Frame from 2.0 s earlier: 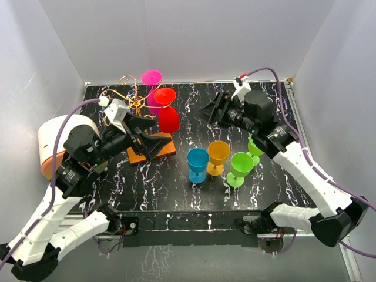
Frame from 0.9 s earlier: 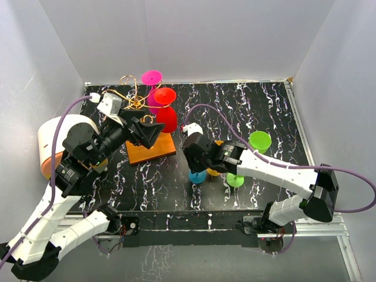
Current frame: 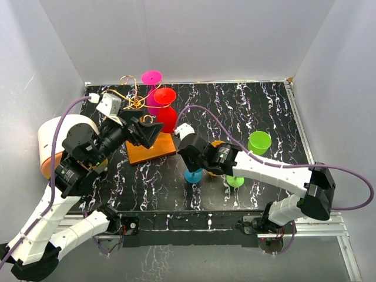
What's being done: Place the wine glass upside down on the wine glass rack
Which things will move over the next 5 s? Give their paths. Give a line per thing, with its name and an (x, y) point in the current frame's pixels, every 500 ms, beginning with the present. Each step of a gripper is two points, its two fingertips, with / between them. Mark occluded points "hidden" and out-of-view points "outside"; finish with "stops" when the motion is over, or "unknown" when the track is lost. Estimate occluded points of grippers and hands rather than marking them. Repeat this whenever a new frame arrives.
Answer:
blue wine glass: (194, 163) (193, 146) (217, 119) (229, 90) (218, 82) (210, 81) (203, 83) (199, 90) (195, 106) (190, 117) (184, 129)
robot's left gripper: (144, 112)/(164, 123) (155, 114)/(172, 123) (171, 105)/(185, 109) (186, 91)/(195, 84) (194, 78)/(198, 69) (192, 72)/(192, 67) (188, 68)/(188, 65) (187, 69)/(187, 68) (190, 89)/(190, 89) (186, 115)/(187, 116) (184, 127)/(185, 128)
robot's right gripper: (186, 163)/(187, 162) (191, 143)/(192, 143) (217, 120)/(218, 120) (233, 92)/(234, 92) (226, 88)/(227, 88) (217, 91)/(218, 91) (211, 93)/(212, 93) (206, 108)/(216, 105) (216, 130)/(229, 128) (192, 138)/(203, 133) (194, 128)/(205, 131)

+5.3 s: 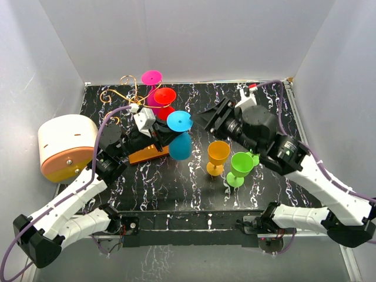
blue wine glass: (180, 136) (180, 136) (180, 136) (179, 137) (177, 139) (177, 140) (177, 139) (177, 136) (176, 127) (164, 126) (153, 124)
robot's left gripper: (184, 127)/(185, 128) (184, 127)/(185, 128) (184, 127)/(185, 128) (185, 129)/(186, 131) (171, 129)/(180, 140) (170, 136)/(176, 133) (176, 128)/(177, 125) (175, 125)/(175, 124) (170, 111)/(170, 110) (160, 110)/(160, 109) (150, 108)/(150, 108)
robot's right gripper: (192, 116)/(199, 121) (191, 116)/(195, 124) (191, 113)/(192, 120) (187, 121)/(187, 122) (187, 122)/(187, 123) (186, 124)/(186, 124) (186, 125)/(186, 126) (186, 123)/(187, 126) (192, 114)/(194, 121) (199, 113)/(201, 120) (202, 112)/(205, 119)

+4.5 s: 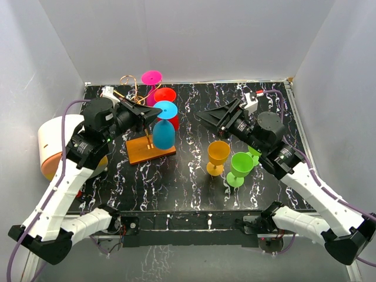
blue wine glass: (164, 126) (153, 124) (149, 125) (145, 126) (139, 127) (137, 130) (141, 130) (143, 130) (141, 132) (148, 134) (153, 132)
robot's left gripper: (160, 110)/(160, 109) (150, 108)/(150, 108) (144, 110)/(145, 109) (142, 110)/(142, 109) (135, 110)/(135, 110) (135, 116)/(135, 115) (144, 116)/(144, 116) (146, 114)/(147, 114) (139, 111)/(144, 106) (137, 116)/(144, 112) (122, 110)/(139, 106)
robot's right gripper: (198, 113)/(201, 120) (202, 112)/(205, 119) (202, 114)/(204, 120) (201, 115)/(204, 122) (200, 115)/(203, 122) (199, 115)/(202, 122) (199, 115)/(202, 122) (200, 115)/(202, 122) (200, 117)/(203, 123) (200, 117)/(203, 123) (200, 124)/(208, 129)

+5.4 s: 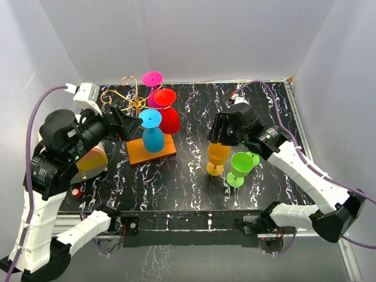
yellow wine glass: (217, 157) (217, 157) (216, 154) (218, 129) (237, 92) (217, 73) (215, 72) (214, 71) (211, 73) (204, 83) (196, 105)
robot's left gripper: (124, 116)/(142, 118) (123, 112)/(141, 116) (126, 109)/(142, 114) (134, 101)/(148, 105) (159, 86)/(165, 83) (195, 81)/(199, 75) (193, 62)/(196, 57) (195, 51)/(196, 48) (201, 49)/(201, 49) (193, 58)/(193, 58) (201, 92)/(202, 94)
robot's right gripper: (208, 137)/(219, 139) (206, 152)/(212, 152) (206, 151)/(207, 151) (215, 126)/(216, 126) (240, 96)/(241, 96) (227, 80)/(227, 80) (229, 79)/(229, 78) (224, 85)/(224, 85) (219, 90)/(220, 89) (241, 108)/(245, 106) (226, 108)/(229, 108)

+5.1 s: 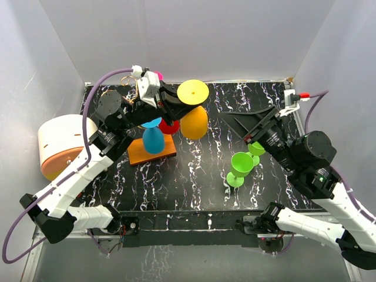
yellow wine glass: (193, 110) (192, 111) (191, 111) (199, 109) (207, 114) (207, 111) (207, 108) (205, 101) (186, 72) (155, 54) (114, 69)
robot's left gripper: (201, 99)/(202, 100) (201, 104)/(202, 106) (201, 107)/(202, 109) (186, 104)/(194, 119) (188, 108)/(193, 104) (197, 109)/(199, 105) (200, 109)/(200, 108) (201, 93)/(201, 93) (184, 58)/(184, 58) (149, 41)/(149, 40) (104, 55)/(103, 55)
robot's right gripper: (220, 112)/(221, 113) (207, 101)/(205, 105) (200, 101)/(200, 102) (209, 99)/(209, 100) (214, 107)/(215, 108) (212, 110)/(212, 111) (210, 110)/(210, 111) (210, 105)/(212, 114) (222, 101)/(223, 111) stops

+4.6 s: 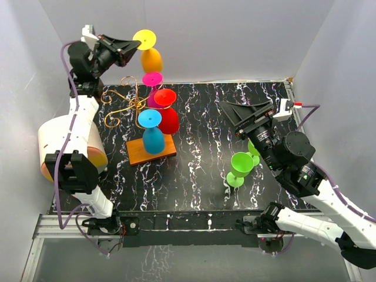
yellow wine glass: (149, 53) (112, 71) (110, 88) (115, 95) (128, 95) (132, 92) (130, 89) (125, 93) (124, 95) (126, 97) (129, 96)
robot's left gripper: (140, 43)/(140, 42) (101, 59)/(101, 58) (101, 73)/(101, 72) (108, 80)/(108, 79) (122, 81)/(122, 80) (126, 77)/(126, 76) (124, 72)/(124, 72) (121, 78)/(121, 78) (119, 81)/(119, 80) (113, 84)/(116, 77) (102, 84)/(111, 75)
robot's right gripper: (221, 102)/(223, 111) (220, 103)/(222, 113) (220, 105)/(223, 114) (219, 105)/(222, 115) (220, 105)/(223, 115) (218, 106)/(221, 116) (220, 105)/(223, 115) (221, 105)/(224, 115) (221, 105)/(224, 115) (220, 106)/(224, 116) (213, 115)/(223, 124)

